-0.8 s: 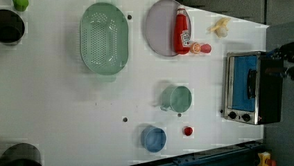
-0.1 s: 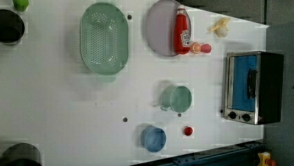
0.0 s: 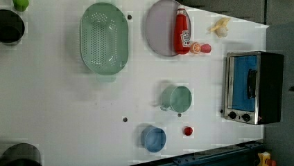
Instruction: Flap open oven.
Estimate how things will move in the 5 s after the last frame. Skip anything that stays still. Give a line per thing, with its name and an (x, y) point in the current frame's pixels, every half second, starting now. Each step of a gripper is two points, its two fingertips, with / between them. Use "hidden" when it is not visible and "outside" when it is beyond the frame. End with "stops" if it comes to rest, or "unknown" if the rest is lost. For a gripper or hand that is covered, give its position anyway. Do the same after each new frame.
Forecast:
blue oven door with black handle: (243, 83) (243, 83) (243, 83) (243, 83) (243, 83) (243, 83) (243, 83) (241, 83) (229, 83) (219, 82) (219, 82)
black robot gripper: (289, 89)/(293, 100) (275, 94)/(278, 102) (265, 98)/(267, 102) (265, 94)/(266, 97) (259, 89)/(260, 91) (254, 85)/(255, 88) (251, 84)/(252, 86) (245, 83)/(246, 85) (223, 80)/(224, 83) (206, 81)/(207, 84) (204, 72)/(206, 77)

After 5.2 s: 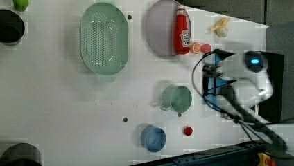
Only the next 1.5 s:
black robot gripper: (203, 69)/(206, 74) (235, 59)/(239, 63) (257, 81)/(261, 86) (268, 88)/(271, 92)

